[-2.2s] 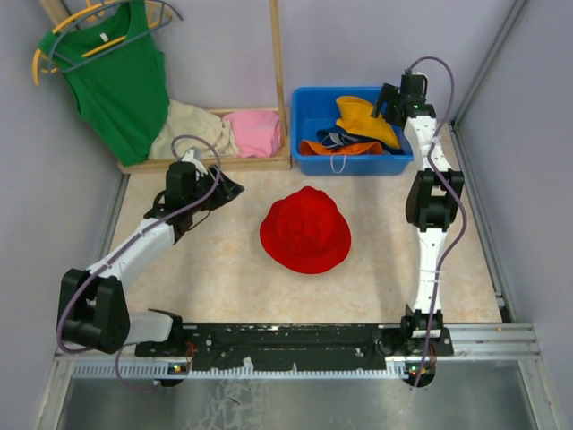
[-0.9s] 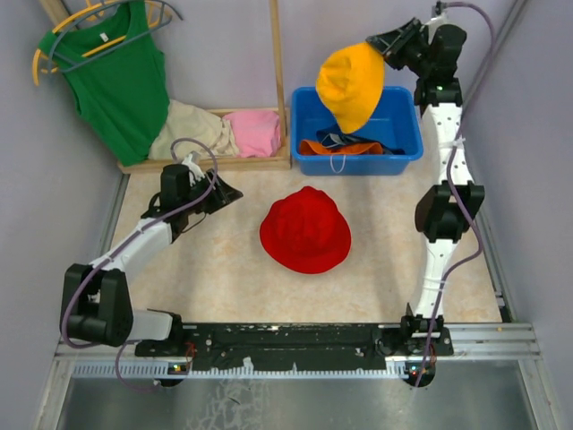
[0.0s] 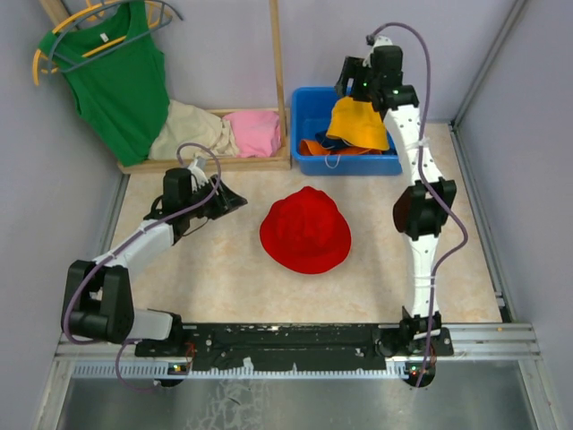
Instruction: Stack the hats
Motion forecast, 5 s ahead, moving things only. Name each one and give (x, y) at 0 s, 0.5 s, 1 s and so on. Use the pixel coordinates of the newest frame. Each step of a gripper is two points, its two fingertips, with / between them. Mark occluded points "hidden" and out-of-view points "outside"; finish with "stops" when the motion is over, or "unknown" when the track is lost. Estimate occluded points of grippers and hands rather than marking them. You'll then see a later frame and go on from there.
yellow bucket hat: (358, 124) (358, 124) (359, 121) (357, 101) (318, 81) (310, 94) (310, 95) (311, 96) (316, 121) (319, 168) (309, 200)
robot's left gripper: (237, 205)/(245, 200) (235, 202)/(243, 197) (232, 199)/(240, 194) (231, 170)/(238, 164) (246, 157)/(243, 142) (272, 133)/(259, 117) (290, 135)/(278, 118) (293, 129)/(283, 114) (283, 131)/(283, 131) (282, 161)/(282, 161) (270, 207)/(270, 207)
robot's right gripper: (336, 88)/(358, 91) (349, 96)/(372, 99) (357, 111)/(357, 111) (365, 69)/(366, 69) (328, 52)/(328, 52) (314, 65)/(314, 65) (315, 63)/(315, 63) (316, 73)/(316, 73) (325, 91)/(325, 91) (319, 146)/(319, 146) (312, 182)/(313, 181)

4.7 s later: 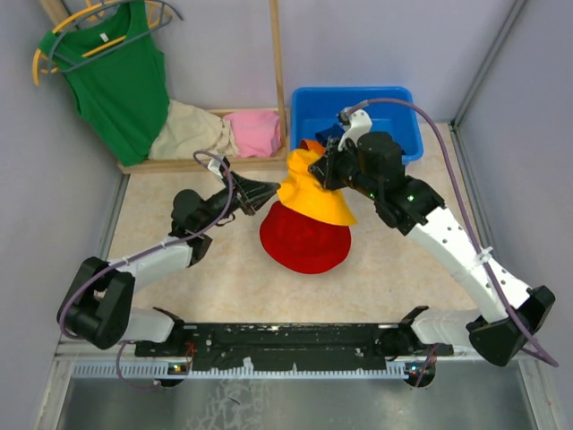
yellow bucket hat: (314, 188) (306, 209) (306, 223) (307, 226) stops
robot's left gripper: (280, 184)/(280, 184) (264, 212)/(264, 212) (267, 230)/(267, 230) (269, 238)/(269, 238) (266, 242)/(266, 242) (271, 241)/(271, 241) (271, 240)/(271, 240) (270, 237)/(270, 237) (268, 245)/(268, 245) (265, 243)/(265, 243) (256, 246)/(257, 243)
robot's right gripper: (310, 166)/(310, 166) (310, 193)/(311, 193) (308, 201)/(333, 192) (341, 173)/(365, 179) (343, 201)/(356, 211) (345, 216)/(354, 225) (346, 218)/(349, 222) (347, 225)/(347, 225) (347, 231)/(347, 231) (349, 223)/(349, 223) (352, 209)/(362, 215)

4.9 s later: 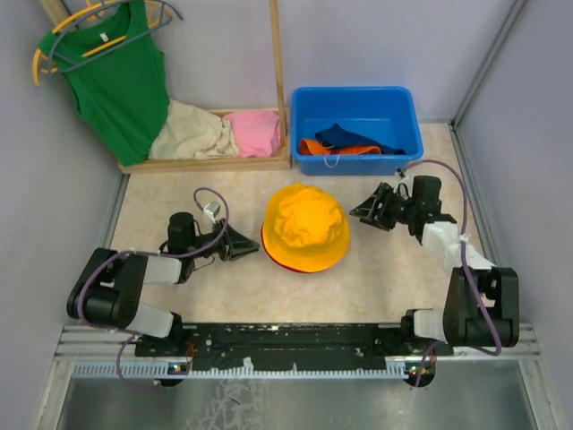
navy bucket hat: (349, 139) (349, 139) (349, 139) (349, 139) (349, 139) (349, 139) (349, 139) (349, 139) (347, 139) (353, 135) (359, 128)
robot's left gripper: (258, 247)/(259, 244) (248, 211)/(252, 205) (255, 205)/(258, 200) (268, 207)/(271, 202) (275, 201)/(275, 201) (274, 217)/(274, 217) (262, 207)/(264, 202) (249, 196)/(251, 192) (239, 190)/(241, 186) stops
robot's right gripper: (351, 212)/(360, 218) (359, 171)/(373, 179) (359, 164)/(373, 172) (359, 166)/(372, 174) (357, 180)/(371, 188) (356, 188)/(370, 197) (357, 139)/(373, 147) (332, 118)/(357, 122) (329, 132)/(354, 136) (338, 139)/(338, 139) (386, 78)/(386, 79)

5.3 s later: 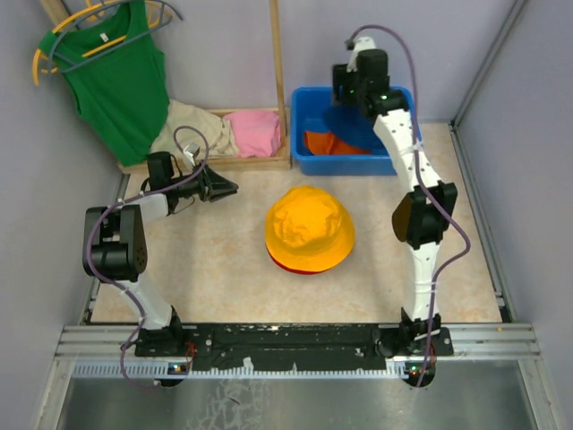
navy bucket hat: (355, 126) (353, 132) (353, 132) (353, 131) (357, 126) (365, 111) (362, 122) (352, 104) (320, 145) (288, 186) (302, 199)
robot's left gripper: (236, 190)/(237, 186) (236, 193)/(237, 189) (235, 191)/(237, 188) (232, 189)/(233, 185) (231, 184)/(233, 181) (232, 187)/(233, 184) (231, 188)/(232, 185) (230, 180)/(231, 177) (229, 186)/(230, 183) (224, 192)/(226, 189) (223, 200)/(224, 197)
robot's right gripper: (334, 93)/(353, 91) (353, 105)/(379, 105) (345, 115)/(369, 116) (351, 123)/(371, 125) (363, 122)/(363, 122) (367, 82)/(367, 82) (364, 97)/(364, 97) (351, 77)/(352, 77) (304, 56)/(304, 56) (284, 143)/(284, 143) (316, 164)/(316, 164)

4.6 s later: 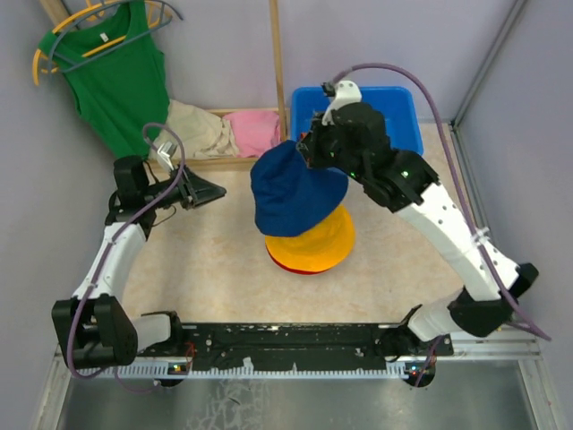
navy bucket hat: (295, 189) (303, 202) (306, 213) (305, 215) (307, 215) (308, 217) (309, 219) (309, 221) (309, 225) stops
robot's left gripper: (223, 193)/(224, 190) (223, 199)/(224, 196) (236, 205)/(239, 198) (252, 228)/(254, 217) (265, 225)/(266, 213) (270, 220)/(270, 220) (273, 224)/(273, 224) (273, 222)/(273, 222) (273, 226)/(273, 226) (268, 240)/(268, 240) (278, 223)/(278, 223)
robot's right gripper: (298, 145)/(298, 145) (315, 174)/(315, 174) (331, 192)/(331, 192) (330, 201)/(354, 198) (341, 199)/(367, 198) (353, 208)/(376, 214) (347, 218)/(354, 228) (345, 224)/(345, 225) (348, 234)/(348, 234) (348, 237)/(348, 237) (346, 245)/(346, 245)

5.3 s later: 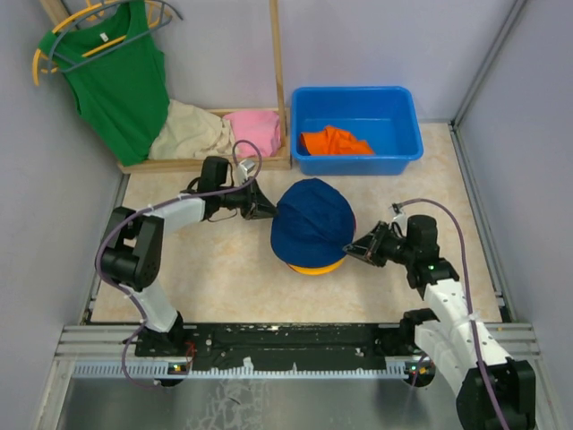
robot's left gripper: (279, 213)/(279, 213) (251, 215)/(257, 209) (248, 243)/(252, 232) (266, 255)/(270, 242) (271, 256)/(275, 242) (274, 250)/(278, 238) (277, 242)/(277, 242) (272, 231)/(272, 231) (276, 225)/(276, 225) stops
robot's right gripper: (344, 249)/(344, 249) (344, 251)/(350, 256) (350, 243)/(361, 255) (355, 232)/(367, 246) (358, 234)/(370, 248) (358, 234)/(370, 249) (360, 233)/(373, 248) (364, 204)/(378, 217) (355, 199)/(362, 210) (352, 203)/(358, 211) (350, 212)/(350, 212)

